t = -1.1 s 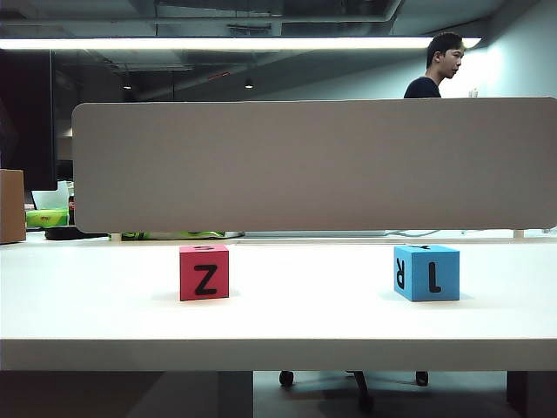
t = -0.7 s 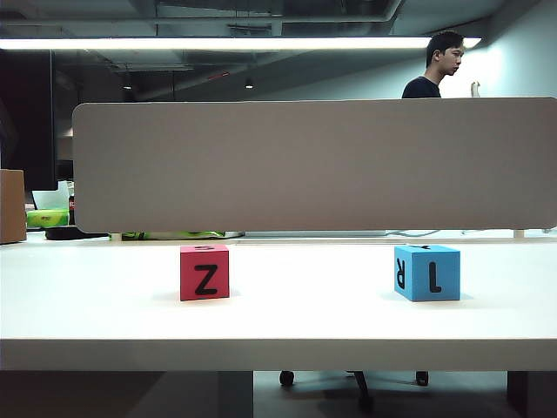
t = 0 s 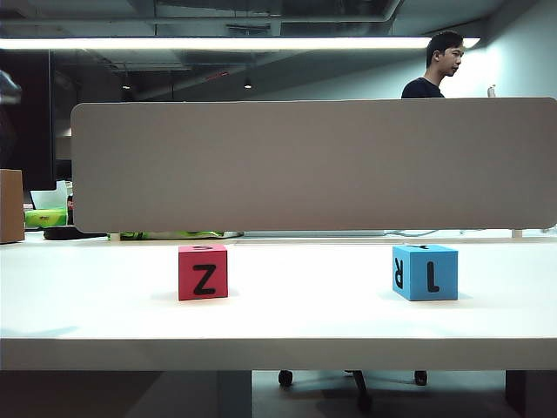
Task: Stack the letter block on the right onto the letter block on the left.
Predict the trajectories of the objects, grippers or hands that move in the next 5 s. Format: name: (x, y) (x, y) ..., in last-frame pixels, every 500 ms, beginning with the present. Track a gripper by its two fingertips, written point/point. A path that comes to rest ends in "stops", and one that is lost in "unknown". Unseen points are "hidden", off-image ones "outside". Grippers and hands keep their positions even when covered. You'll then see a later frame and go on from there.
blue letter block: (426, 273) (426, 273) (431, 272) (310, 176) (231, 179) (208, 209) (201, 222) stops
right black gripper: outside (394, 233)/(456, 245) (402, 258)/(453, 252) (290, 156)/(333, 160) (209, 165)/(254, 162) (185, 197)/(231, 194) (176, 199)/(231, 204) outside outside outside outside

